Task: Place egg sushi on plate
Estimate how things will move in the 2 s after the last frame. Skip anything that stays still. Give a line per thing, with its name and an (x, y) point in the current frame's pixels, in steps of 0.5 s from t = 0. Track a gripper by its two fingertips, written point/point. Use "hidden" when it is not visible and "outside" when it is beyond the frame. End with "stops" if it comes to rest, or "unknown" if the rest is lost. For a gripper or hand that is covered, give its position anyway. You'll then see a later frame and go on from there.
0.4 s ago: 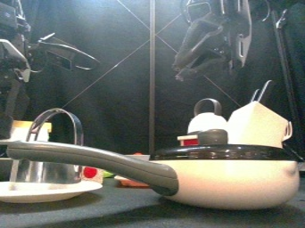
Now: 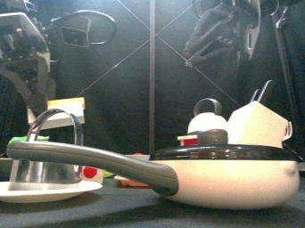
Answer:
egg sushi: (56, 113) (122, 125) (160, 148) hidden hidden
left gripper: (39, 120)/(47, 114) (115, 130)/(113, 122) (154, 154)/(157, 147) (155, 165)/(161, 158) (155, 171)/(163, 165)
right gripper: (184, 55)/(187, 65) (190, 69)/(193, 79) (211, 79)/(215, 87) stops

